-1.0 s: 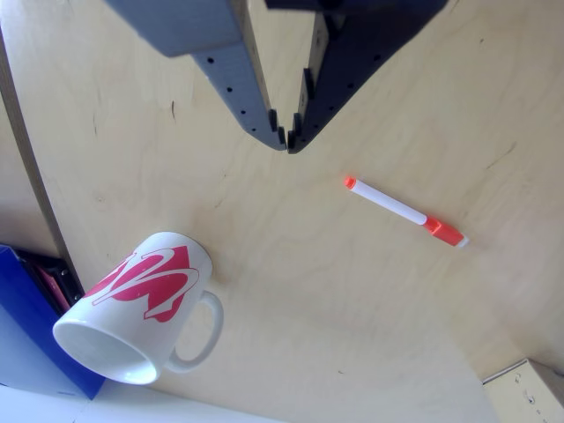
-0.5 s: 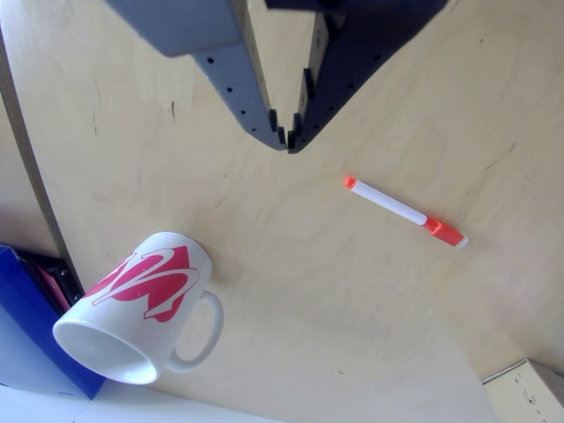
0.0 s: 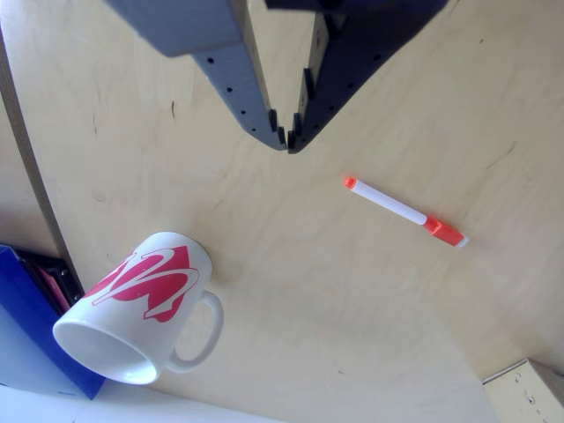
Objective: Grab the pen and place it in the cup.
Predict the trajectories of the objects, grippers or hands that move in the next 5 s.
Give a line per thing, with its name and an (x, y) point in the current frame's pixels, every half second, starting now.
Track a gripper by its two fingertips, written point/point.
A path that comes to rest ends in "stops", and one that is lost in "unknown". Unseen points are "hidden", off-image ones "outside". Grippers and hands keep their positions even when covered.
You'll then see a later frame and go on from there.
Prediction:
red and white marker pen: (407, 212) (407, 212) (406, 227) (314, 272) (239, 267) (241, 245) (271, 246) (285, 247) (285, 247) (285, 247) (282, 234)
grey and black gripper: (284, 148)/(292, 152) (282, 149)/(292, 152) (215, 150)/(292, 152) (185, 151)/(292, 152) (187, 152)/(292, 152) (202, 154)/(292, 152) (245, 153)/(292, 152) (267, 152)/(293, 152) (267, 152)/(293, 152) (267, 152)/(293, 152) (260, 152)/(292, 152)

